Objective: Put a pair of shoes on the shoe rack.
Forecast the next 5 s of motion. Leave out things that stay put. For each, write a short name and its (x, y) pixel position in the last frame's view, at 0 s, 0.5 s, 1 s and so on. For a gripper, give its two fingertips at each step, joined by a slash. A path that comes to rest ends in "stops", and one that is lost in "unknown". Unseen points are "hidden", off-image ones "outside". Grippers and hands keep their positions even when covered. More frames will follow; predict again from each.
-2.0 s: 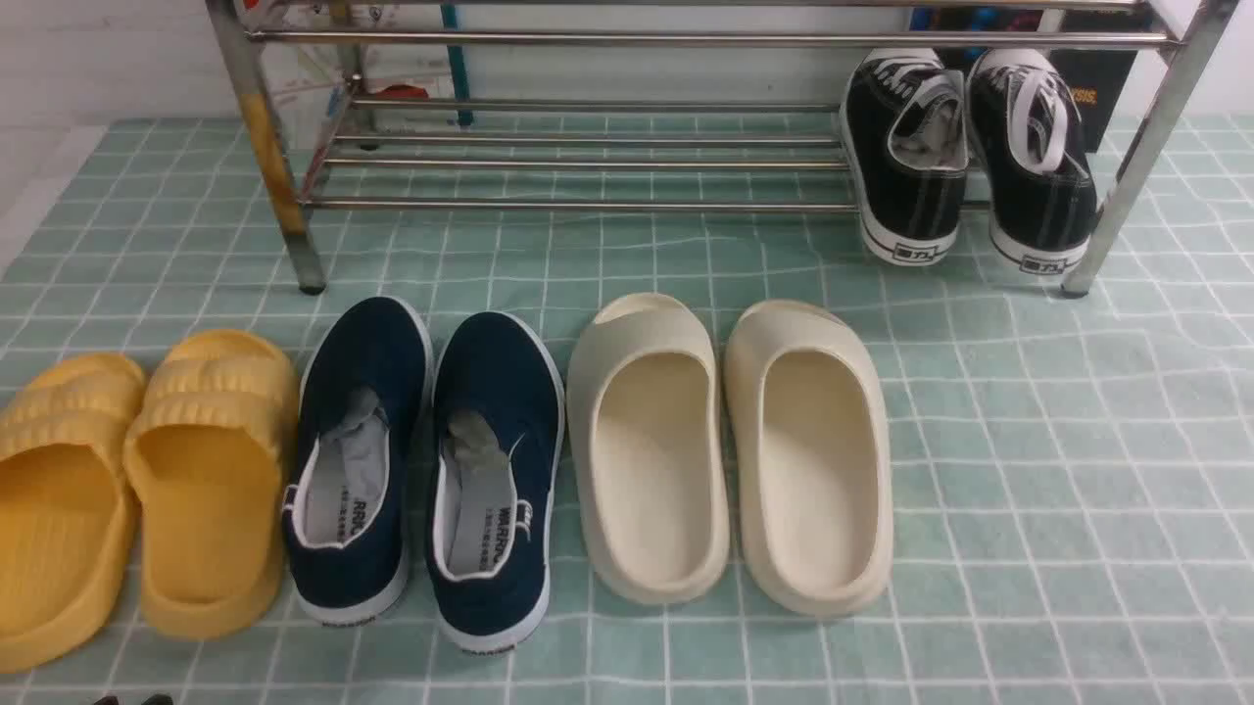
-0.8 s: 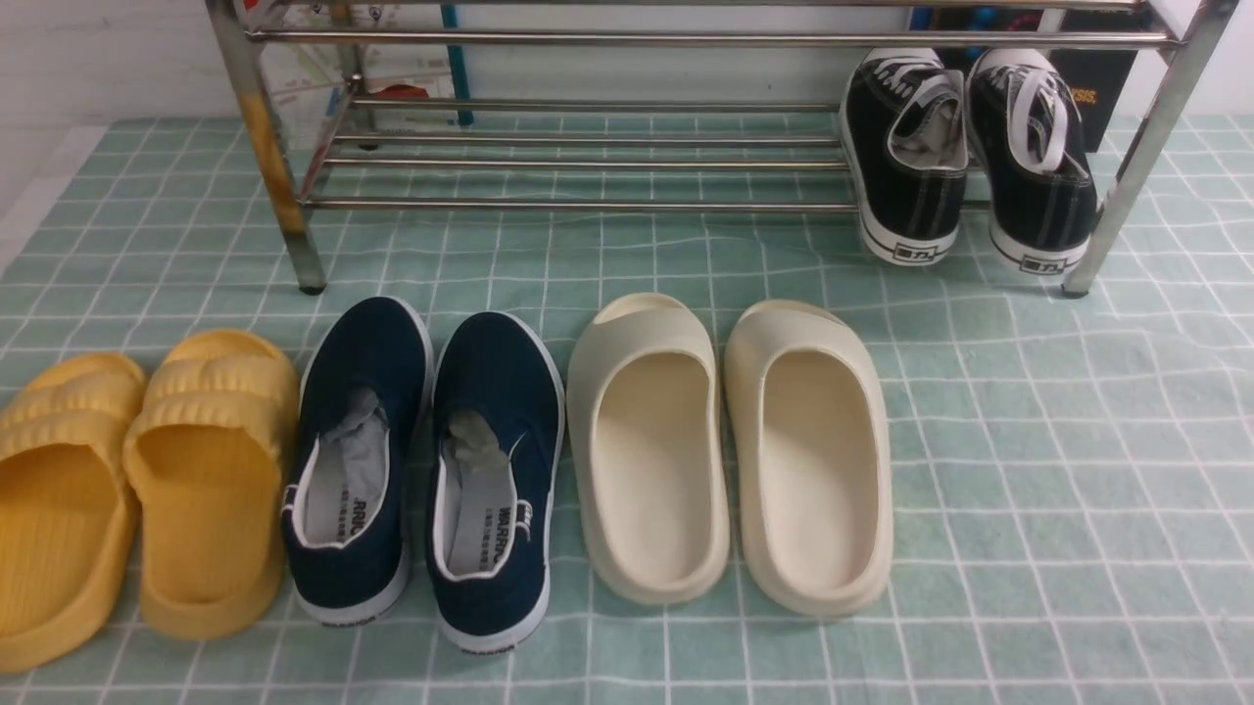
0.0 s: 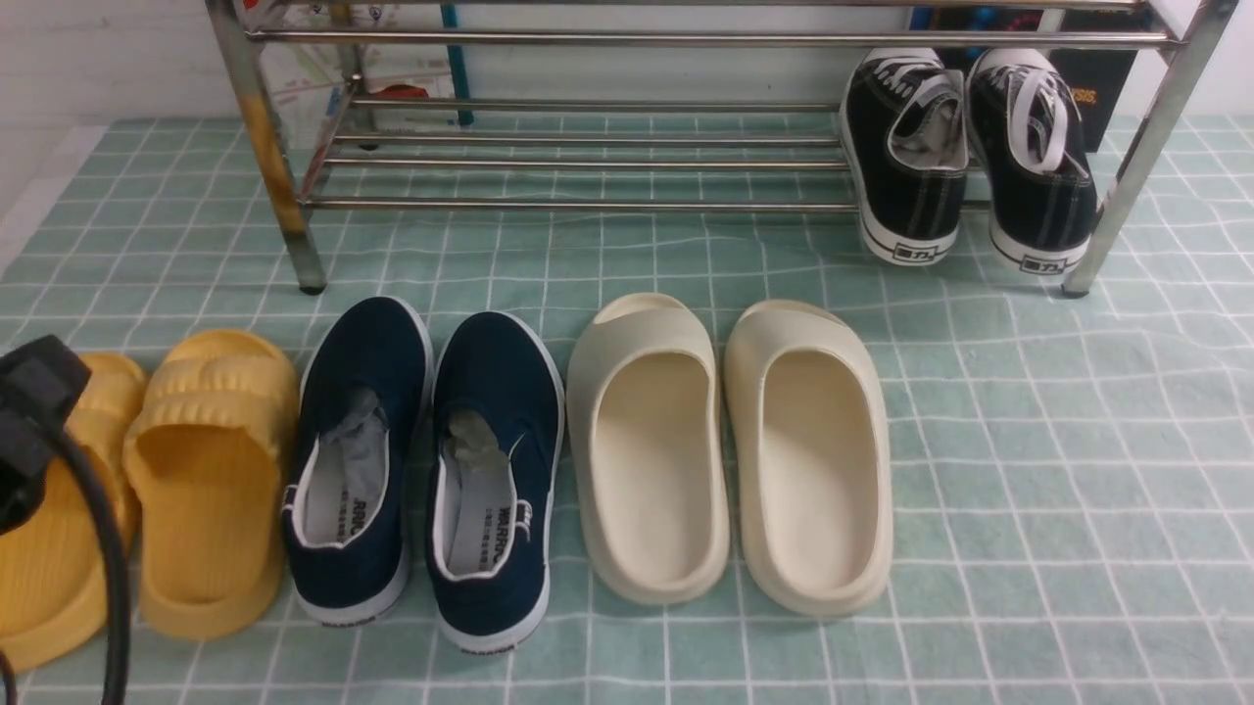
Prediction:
navy slip-on shoe: (359, 460) (359, 460) (359, 460) (356, 451) (391, 331) (437, 184) (445, 137) (441, 151) stops
robot's left gripper: (53, 372)/(72, 360) (256, 524)/(257, 524) (290, 498)/(318, 493) (307, 513)/(319, 511) (315, 284)/(320, 283) (398, 202)/(402, 201) (415, 157)/(420, 157) (403, 156)/(455, 144) (356, 153)/(397, 151) (392, 254)/(392, 254) (428, 464)/(470, 453)

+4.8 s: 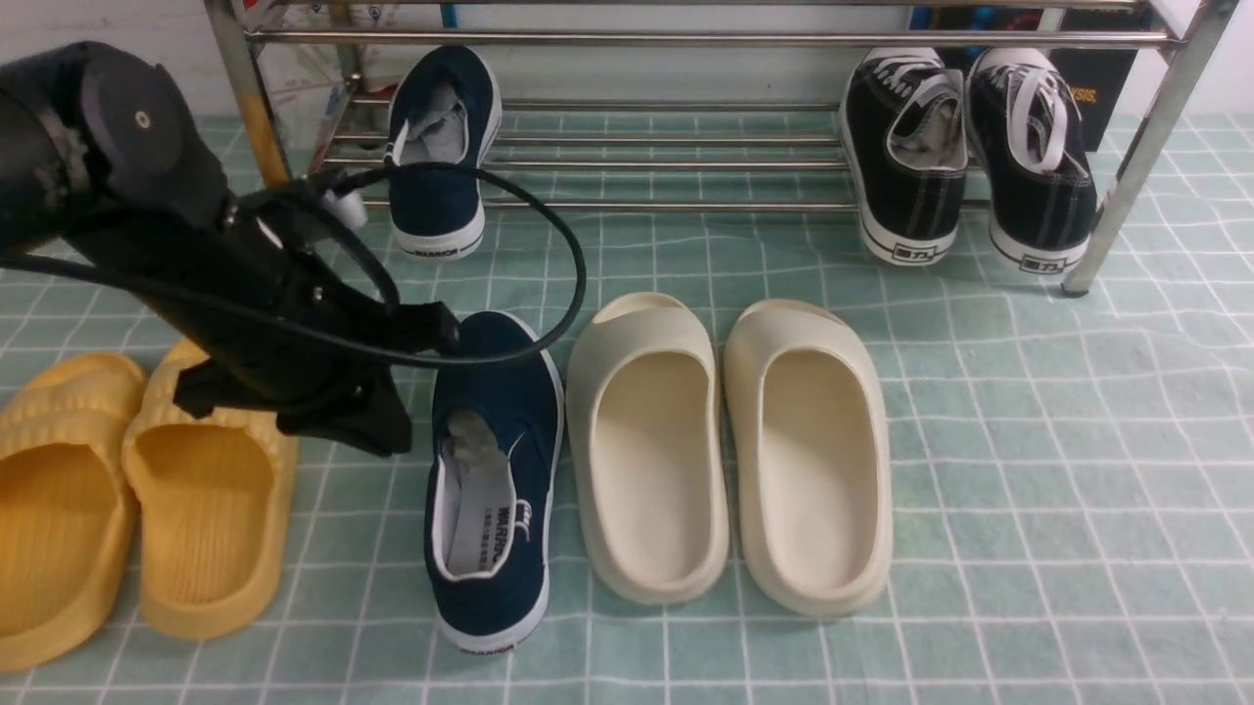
navy slip-on shoe: (494, 480) (491, 479) (489, 478) (487, 479) (528, 365) (567, 227) (559, 166) (547, 148) (544, 148) stops
robot's left gripper: (405, 435)/(412, 434) (445, 496)/(498, 493) (458, 499)/(459, 499) (406, 494)/(459, 493) (458, 388)/(461, 388) (563, 228)/(565, 228) (523, 160)/(525, 160) (532, 146)/(534, 146) (515, 129)/(557, 112) (515, 89)/(551, 78) (524, 203)/(524, 203)

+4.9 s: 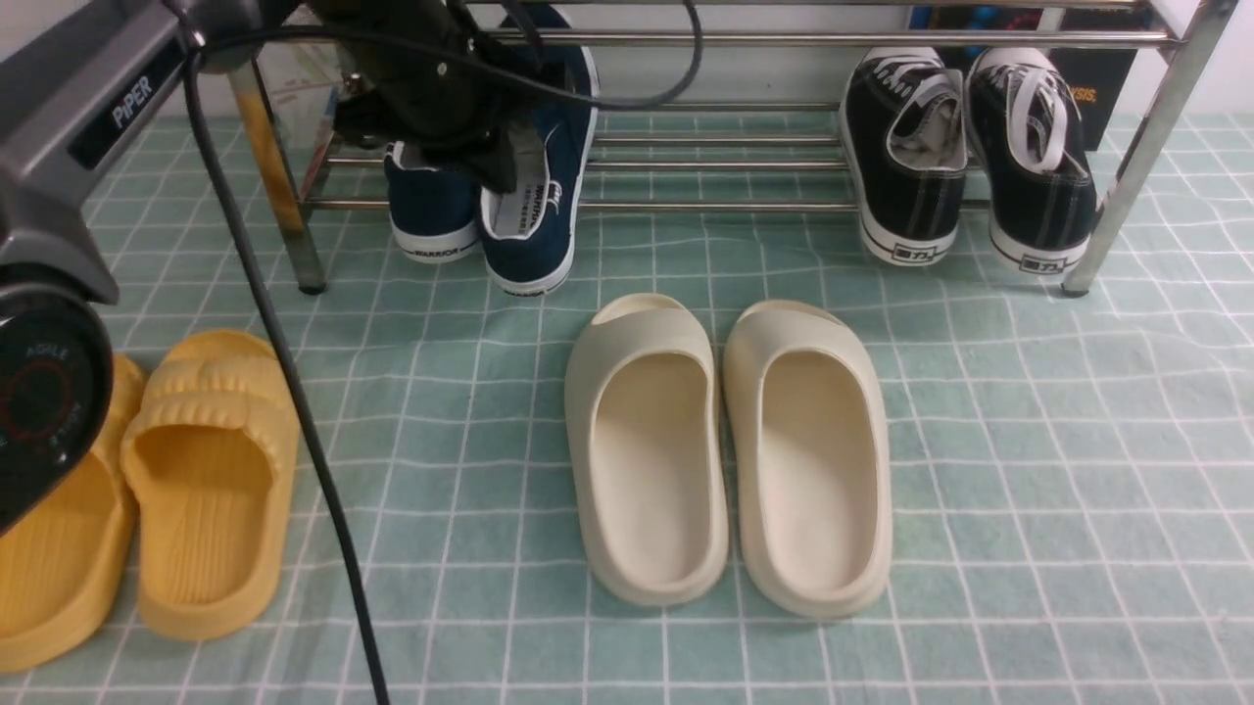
robot's left gripper: (529, 174)/(529, 174) (518, 341)/(518, 341) (562, 249)/(562, 249) (568, 208)/(568, 208) (478, 245)/(478, 245) (466, 225)/(466, 225) (351, 171)/(351, 171) (53, 52)/(54, 52) (21, 517)/(21, 517) (143, 653)/(143, 653) outside

